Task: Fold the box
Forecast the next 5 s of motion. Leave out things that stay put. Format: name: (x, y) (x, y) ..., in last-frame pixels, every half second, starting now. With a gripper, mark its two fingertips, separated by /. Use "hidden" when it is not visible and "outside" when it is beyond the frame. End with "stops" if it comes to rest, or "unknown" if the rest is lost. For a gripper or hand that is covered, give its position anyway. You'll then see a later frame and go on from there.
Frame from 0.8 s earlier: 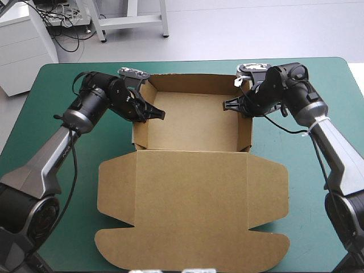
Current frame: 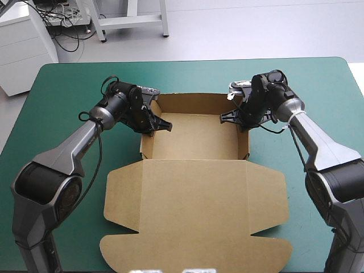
brown cardboard box: (196, 187) (195, 189) (195, 188) (195, 188) (195, 188) (204, 186) (224, 183) (269, 161) (296, 150) (312, 152) (318, 151)
left gripper: (148, 133)/(152, 134) (142, 131)/(156, 134) (136, 112)/(150, 115) (128, 125)/(135, 128) (113, 179)/(113, 183) (100, 218)/(98, 223) (95, 224)/(91, 230) stops
right gripper: (246, 130)/(242, 130) (249, 131)/(234, 135) (245, 121)/(230, 125) (250, 113)/(236, 117) (248, 119)/(232, 124) (245, 123)/(231, 127) (245, 117)/(240, 119) (287, 88)/(283, 89) (327, 86)/(325, 87) (355, 96)/(354, 96) (363, 94)/(362, 95)

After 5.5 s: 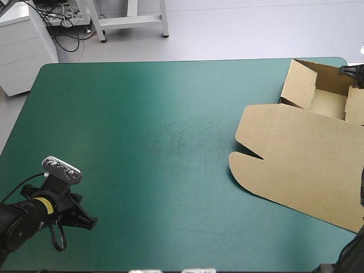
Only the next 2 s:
left gripper: (96, 220)/(93, 227) (99, 218)/(96, 225) (100, 217)/(97, 224) (103, 231)/(100, 237) (106, 242)/(103, 247)
right gripper: (363, 86)/(359, 87) (323, 98)/(317, 100) (278, 149)/(279, 155) (279, 200)/(281, 207) (280, 241)/(282, 248)

